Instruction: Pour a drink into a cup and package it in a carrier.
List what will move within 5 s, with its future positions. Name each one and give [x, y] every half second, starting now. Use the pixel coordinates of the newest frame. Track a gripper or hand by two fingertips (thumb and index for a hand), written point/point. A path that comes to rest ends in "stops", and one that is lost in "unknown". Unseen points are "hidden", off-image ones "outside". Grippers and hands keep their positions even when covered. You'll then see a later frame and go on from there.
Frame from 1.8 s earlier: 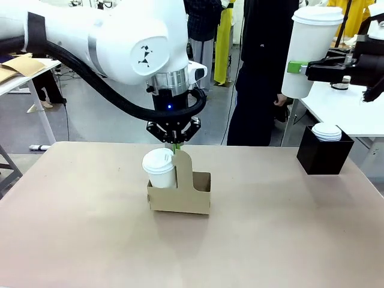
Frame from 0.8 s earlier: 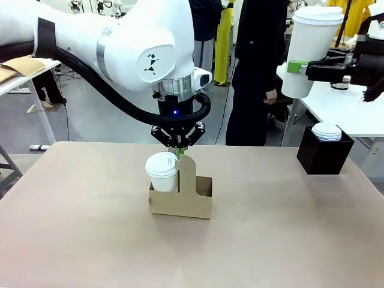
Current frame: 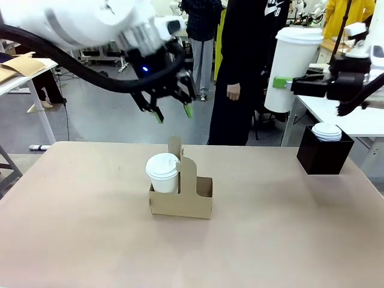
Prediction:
white lidded paper cup: [292, 68] [275, 81] [258, 94] [238, 112] [216, 132] [209, 145] [206, 158] [203, 169] [201, 176] [202, 179] [203, 180]
left gripper: [161, 123]/[191, 117] [145, 121]/[163, 116] [128, 119]/[135, 114] [107, 125]/[109, 120] [83, 134]/[85, 129] [78, 136]/[81, 130] stops
right gripper: [274, 83]/[278, 74] [259, 96]/[263, 86] [244, 109]/[248, 98] [227, 128]/[230, 115] [209, 150]/[209, 135] [204, 165]/[203, 148] [201, 177]/[199, 160] [199, 189]/[197, 171] [196, 196]/[195, 177] [200, 196]/[197, 173] [210, 193]/[203, 163]
hand on the left: [238, 97]/[235, 100] [213, 96]/[210, 98] [188, 94]/[186, 97] [179, 98]/[177, 100] [180, 104]/[178, 107] [175, 117]/[172, 120] [167, 131]/[164, 134] [161, 142]/[157, 146] [157, 143]/[153, 146] [165, 143]/[162, 146] [172, 141]/[168, 145]
hand on the right: outside outside [227, 95]/[229, 98] [229, 101]/[231, 104] [232, 110]/[235, 113] [232, 118]/[235, 121] [232, 125]/[235, 129] [231, 132]/[235, 136] [232, 137]/[236, 140] [233, 138]/[237, 142] [241, 140]/[245, 144]

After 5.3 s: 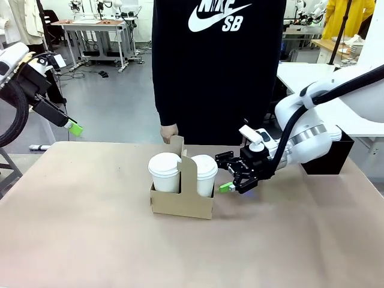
brown cardboard cup carrier: [182, 185] [182, 185] [182, 185] [182, 185] [182, 185] [182, 185] [181, 181] [177, 166] [205, 136] [243, 108] [283, 85]
white lidded paper cup: [166, 179] [166, 179] [166, 179] [166, 179] [166, 179] [166, 179] [165, 176] [162, 161] [197, 134] [243, 109] [291, 86]
white lidded paper cup: [203, 180] [203, 180] [203, 180] [203, 180] [203, 180] [203, 180] [202, 177] [197, 162] [214, 131] [243, 102] [278, 82]
right gripper: [220, 190]/[208, 160] [246, 185]/[240, 165] [272, 180]/[272, 171] [288, 178]/[292, 174] stops
hand on the left: [176, 140]/[172, 144] [177, 140]/[172, 144] [178, 140]/[173, 145] [179, 140]/[173, 145] [177, 139]/[172, 144] [181, 108]/[180, 117] [184, 131]/[180, 138] [187, 127]/[182, 135] [210, 100]/[212, 106] [244, 79]/[251, 81] [287, 59]/[292, 62]
hand on the right: [244, 141]/[247, 145] [242, 142]/[246, 145] [240, 143]/[245, 146] [241, 144]/[246, 146] [242, 143]/[247, 146] [244, 143]/[248, 146] [246, 138]/[245, 141] [246, 133]/[242, 135] outside outside [238, 101]/[235, 106]

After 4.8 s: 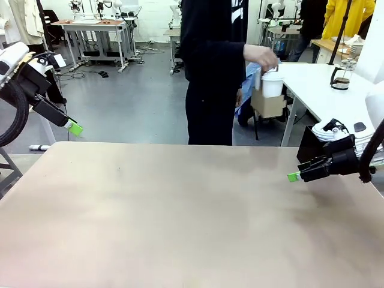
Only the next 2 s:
brown cardboard cup carrier: [268, 93] [305, 77] [338, 75] [351, 79] [352, 79]
white lidded paper cup: [272, 94] [317, 77] [350, 74] [360, 76] [360, 76]
white lidded paper cup: [268, 89] [295, 75] [329, 76] [345, 79] [345, 79]
hand on the left: [271, 66]/[277, 68] [312, 52]/[315, 56] [351, 53]/[355, 56] [362, 61]/[368, 64] [349, 71]/[354, 74]

